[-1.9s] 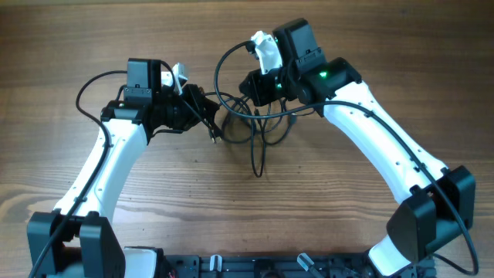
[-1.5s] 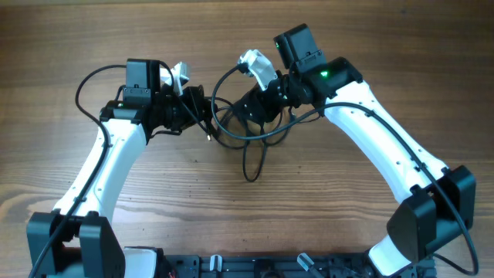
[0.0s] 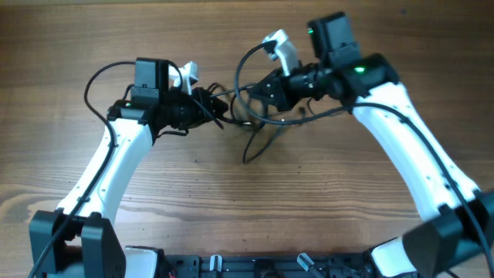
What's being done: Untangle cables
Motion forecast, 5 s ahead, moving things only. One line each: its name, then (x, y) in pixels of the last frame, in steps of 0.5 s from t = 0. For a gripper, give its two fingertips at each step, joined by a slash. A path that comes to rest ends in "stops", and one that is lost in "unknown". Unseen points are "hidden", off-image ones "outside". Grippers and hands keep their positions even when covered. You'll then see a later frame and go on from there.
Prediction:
tangled black cables: (252, 117) (262, 108) (269, 113) (265, 129) (260, 128) (254, 116) (248, 104) (251, 103) (266, 103) (270, 106) (279, 110)
robot's left gripper: (220, 109)/(226, 106) (194, 119)/(203, 116) (208, 114)/(217, 114) (213, 105)/(223, 103) (215, 107)/(227, 103) (215, 94)/(227, 89) (218, 96)/(228, 90) (222, 105)/(237, 99) (188, 106)/(216, 96) (185, 106)/(214, 95) (189, 107)/(218, 96)
robot's right gripper: (253, 91)/(254, 91) (311, 64)/(311, 64) (278, 73)/(297, 60) (227, 111)/(242, 92) (216, 103)/(221, 98) (249, 87)/(250, 87) (238, 57)/(238, 57) (243, 48)/(244, 48) (279, 45)/(279, 45) outside (313, 13)/(313, 14)

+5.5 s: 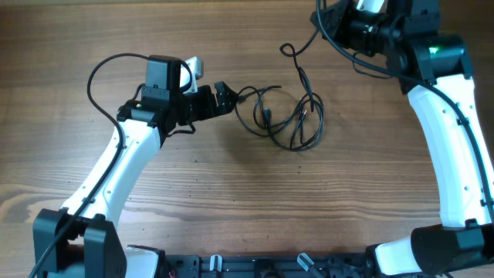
tangled black cables: (287, 113) (287, 114) (290, 112) (292, 110) (293, 110) (292, 109) (289, 111) (283, 122) (274, 134) (260, 129) (240, 120)
robot's left gripper: (208, 106)/(237, 98) (210, 104)/(237, 89) (234, 90)/(262, 82) (271, 60)/(302, 63) (299, 61)/(325, 69) (296, 48)/(311, 49) (287, 63)/(287, 63) (258, 84)/(258, 84) (288, 98)/(288, 98) (241, 70)/(241, 70) (212, 54)/(212, 54)
robot's right gripper: (312, 19)/(312, 19) (307, 30)/(307, 30) (318, 23)/(319, 23) outside (343, 9)/(343, 9) (340, 21)/(341, 21) (345, 22)/(345, 22) (342, 13)/(342, 13) (315, 44)/(316, 44) (304, 45)/(322, 49) (255, 69)/(273, 61)

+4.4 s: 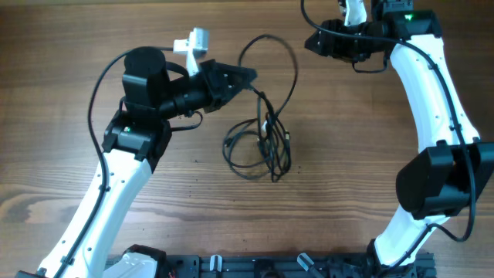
tangled black cables: (265, 131) (240, 120) (241, 119) (241, 118) (273, 101) (303, 85) (313, 83) (313, 93) (305, 117) (293, 116) (261, 110)
robot's left gripper: (252, 73)/(252, 73) (214, 55)/(215, 55) (212, 54)/(212, 54) (212, 66)/(212, 65) (215, 70)/(215, 70) (228, 74)/(228, 74) (231, 75)/(231, 75) (232, 75)/(232, 75) (207, 77)/(207, 77) (190, 72)/(190, 72) (179, 18)/(179, 18)
robot's right gripper: (305, 45)/(322, 50) (268, 62)/(285, 55) (237, 81)/(255, 70) (249, 73)/(250, 73) (302, 44)/(303, 44) (349, 34)/(349, 34) (362, 31)/(362, 31) (393, 30)/(393, 31) (435, 32)/(435, 32) (386, 26)/(386, 26) (338, 29)/(338, 29)

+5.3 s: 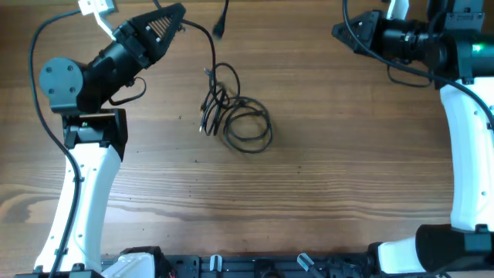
tangled black cables: (232, 107) (234, 104) (234, 105) (233, 106) (232, 105) (248, 98) (259, 84) (258, 82) (256, 89) (266, 72) (283, 74)
robot's left gripper: (181, 8)/(181, 8) (162, 0)/(162, 0) outside outside (158, 9)/(158, 9) (156, 57)/(156, 57) (146, 74)/(146, 74) (146, 77)/(146, 77) (193, 59)/(193, 59) (207, 74)/(207, 74) (206, 86)/(206, 86)
robot's right gripper: (332, 32)/(332, 32) (272, 61)/(280, 59) (223, 92)/(231, 84) (211, 94)/(218, 85) (214, 88)/(214, 87) (252, 57)/(252, 57) (301, 37)/(301, 37) (333, 41)/(333, 41) (291, 24)/(291, 24) outside outside

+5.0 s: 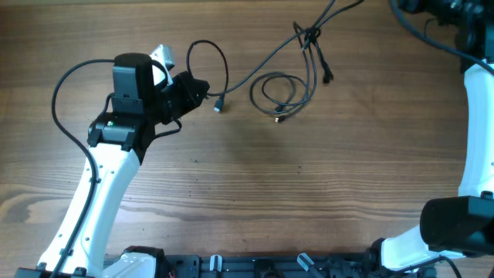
tangled black cables: (283, 74) (289, 79) (274, 90) (267, 96) (261, 98) (259, 100) (259, 101) (260, 102) (261, 105) (260, 106) (262, 111)
robot's left gripper: (206, 86)/(206, 86) (210, 96)/(210, 96) (213, 95)/(234, 89) (236, 77)/(254, 73) (243, 74)/(257, 72) (248, 63)/(254, 62) (249, 62)/(251, 62) (234, 72)/(244, 75) (258, 76)/(267, 88) (261, 70)/(261, 70) (259, 104)/(260, 104)
robot's right gripper: outside (408, 1)/(409, 1) (291, 58)/(291, 58) (274, 65)/(274, 65) (266, 73)/(266, 73) (261, 79)/(261, 79) (260, 79)/(260, 79) (266, 72)/(267, 72) (265, 72)/(266, 72) (262, 73)/(262, 73) outside

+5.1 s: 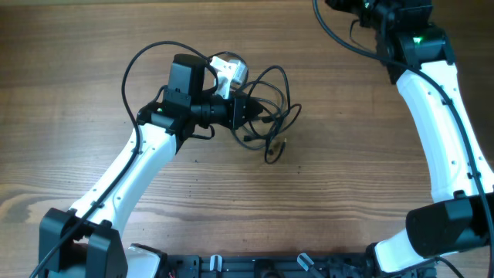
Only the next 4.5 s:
tangled black cables: (263, 113) (257, 97) (259, 100) (258, 112) (257, 119) (252, 108) (245, 106) (245, 102) (255, 107) (255, 112)
robot's left gripper: (262, 108)/(262, 108) (243, 64)/(243, 64) (254, 60)/(254, 60) (265, 74)/(265, 74) (262, 57)/(262, 57) (244, 20)/(244, 20) (241, 17)/(241, 17) (222, 62)/(219, 45) (207, 78)/(224, 64) (245, 68)/(267, 74)
robot's right gripper: outside (290, 48)/(307, 42) (267, 54)/(273, 49) (317, 14)/(322, 16) (313, 44)/(333, 45) (293, 64)/(311, 51) (259, 63)/(272, 51) (291, 28)/(291, 28) (312, 32)/(312, 32) (300, 32)/(300, 32)

